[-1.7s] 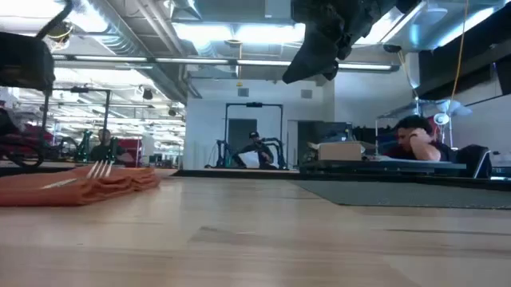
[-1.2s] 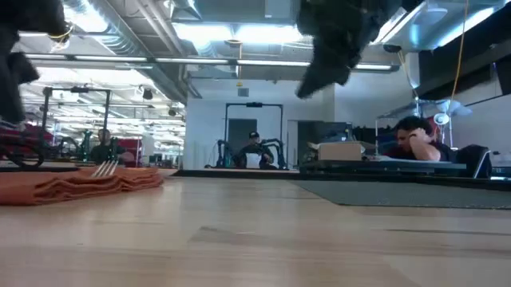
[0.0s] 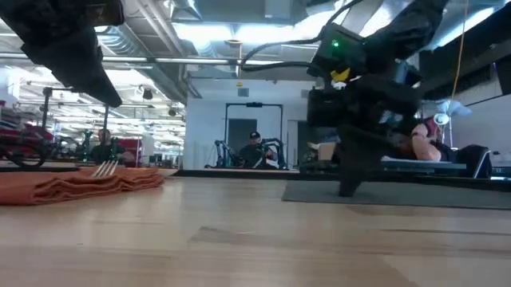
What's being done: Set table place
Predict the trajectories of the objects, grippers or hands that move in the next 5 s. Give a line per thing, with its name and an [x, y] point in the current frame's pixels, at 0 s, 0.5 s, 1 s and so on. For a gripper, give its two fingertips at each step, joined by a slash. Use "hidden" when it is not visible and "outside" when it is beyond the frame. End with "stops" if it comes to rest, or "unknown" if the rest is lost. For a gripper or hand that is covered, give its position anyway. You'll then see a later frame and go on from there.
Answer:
gray woven placemat: [397, 194] [392, 194] [390, 194] [390, 194] [390, 194] [382, 194] [367, 194] [353, 195] [353, 195] [347, 195] [344, 195]
left gripper: [120, 104]/[115, 107] [170, 95]/[166, 98] [223, 102]/[219, 106] [280, 115]/[276, 121] [296, 163]/[291, 169] [281, 172]/[276, 177] [264, 138]/[260, 143] [247, 104]/[243, 108] [240, 179]/[236, 183] [227, 187]/[222, 191] [224, 187]/[219, 191]
right gripper: [340, 195]/[350, 196] [310, 174]/[318, 175] [313, 99]/[318, 102] [336, 53]/[341, 56] [347, 52]/[351, 55] [350, 54]/[354, 57] [353, 56]/[357, 59] [355, 58]/[360, 61] [373, 84]/[377, 88] [412, 157]/[418, 160] [437, 184]/[450, 185]

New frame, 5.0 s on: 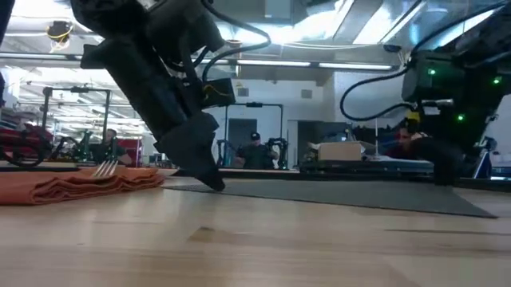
gray woven placemat: [344, 195] [336, 191] [335, 192] [335, 193] [335, 193] [326, 193] stops
left gripper: [224, 187]/[219, 191] [219, 182]/[214, 185] [223, 155]/[219, 158] [242, 119]/[237, 123] [239, 159]/[234, 162] [221, 169]/[216, 172] [221, 170]/[216, 173] [218, 170]/[213, 173] [244, 152]/[239, 155] [269, 125]/[265, 129] [278, 113]/[274, 117]
right gripper: [437, 184]/[450, 185] [454, 186]/[465, 187] [461, 172]/[471, 174] [464, 149]/[471, 150] [508, 187]/[509, 190] outside outside outside outside outside outside

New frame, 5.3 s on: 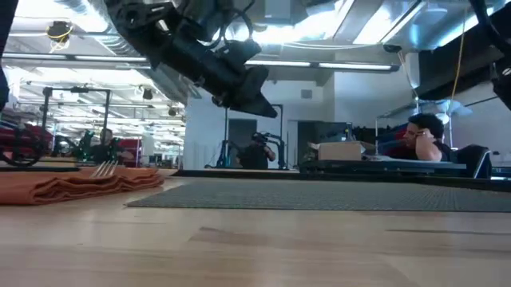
silver spoon: hidden hidden [443, 155] [462, 133] [473, 156] [464, 165] [459, 170] [458, 177] [457, 183] stops
left gripper: [277, 114]/[273, 118] [277, 114]/[273, 118] [279, 114]/[275, 118] [279, 114]/[275, 118] [280, 114]/[276, 118] [280, 114]/[276, 118] [279, 116]/[275, 120] [279, 116]/[275, 120] [278, 116]/[274, 120] [275, 117]/[271, 120] [267, 123]/[263, 126]
right gripper: outside outside [469, 174]/[486, 176] [478, 140]/[491, 141] [486, 164]/[498, 165] [462, 169]/[471, 171] [454, 172]/[465, 175] [450, 170]/[465, 175] [446, 167]/[465, 175] [444, 165]/[465, 175] outside

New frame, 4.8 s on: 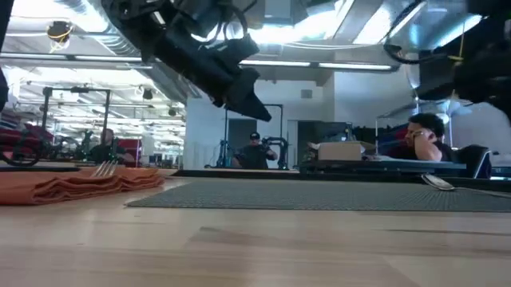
gray woven placemat: [327, 195] [327, 195] [323, 195] [319, 195] stops
folded orange napkin: [68, 185] [68, 185] [68, 185] [68, 185] [68, 185] [68, 185] [73, 184] [79, 184] [85, 183] stops
silver fork: [104, 170] [104, 170] [104, 170] [104, 170] [104, 170] [104, 170] [111, 170] [120, 170] [129, 170] stops
left gripper: [271, 118]/[267, 121] [261, 131]/[257, 134] [244, 146]/[239, 149] [206, 142]/[201, 144] [167, 150]/[162, 152] [152, 155]/[147, 158] [153, 170]/[146, 171] [157, 175]/[150, 176] [164, 174]/[157, 175] [173, 170]/[166, 172] [204, 148]/[199, 151]
right gripper: outside outside outside outside [388, 155]/[394, 159] [358, 169]/[365, 174] [363, 183]/[371, 189] [371, 191]/[380, 197] [382, 195]/[393, 201] [383, 193]/[393, 198] [392, 166]/[400, 171]

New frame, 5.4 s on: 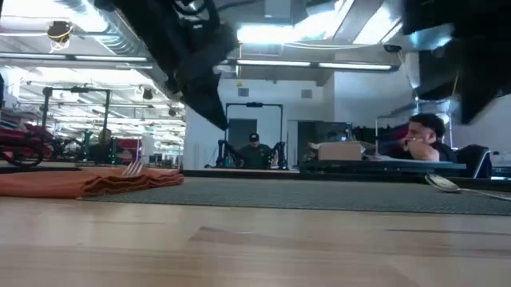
silver table knife: hidden hidden hidden [493, 234] [489, 243] [489, 243] [489, 243] [485, 244] [462, 235] [442, 224] [444, 222]
left gripper: [228, 127]/[223, 130] [230, 105]/[224, 111] [229, 91]/[221, 98] [236, 84]/[228, 92] [244, 77]/[236, 86] [233, 103]/[223, 113] [227, 113]/[216, 124] [225, 112]/[213, 124] [219, 110]/[208, 122] [215, 107]/[204, 119] [233, 87]/[221, 99]
right gripper: [461, 120]/[468, 124] outside outside outside outside outside [509, 220]/[509, 225] [504, 235]/[509, 240] [435, 231]/[449, 236] [370, 200]/[387, 206] [379, 172]/[393, 177]

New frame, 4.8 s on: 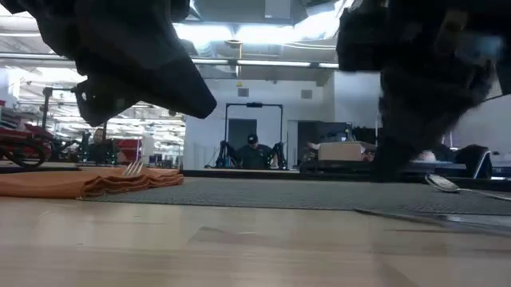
silver table knife: [444, 222] [444, 222] [443, 222] [440, 222] [437, 223] [434, 223] [429, 222] [425, 221] [421, 220] [418, 221] [418, 225]
left gripper: [216, 105]/[204, 118] [257, 96]/[245, 109] [285, 128]/[274, 141] [295, 131]/[285, 144] [299, 128]/[291, 141] [296, 135]/[286, 148] [293, 141]/[282, 154] [282, 163]/[271, 174] [264, 197]/[255, 207] [298, 154]/[289, 167] [276, 165]/[266, 179]
right gripper: [371, 174]/[386, 179] [392, 182]/[407, 187] [405, 203]/[421, 208] [400, 209]/[417, 214] [398, 207]/[414, 213] [419, 215]/[441, 221] [418, 218]/[441, 225] [402, 213]/[423, 221] [391, 210]/[411, 219] [386, 209]/[404, 219] [382, 206]/[398, 215]

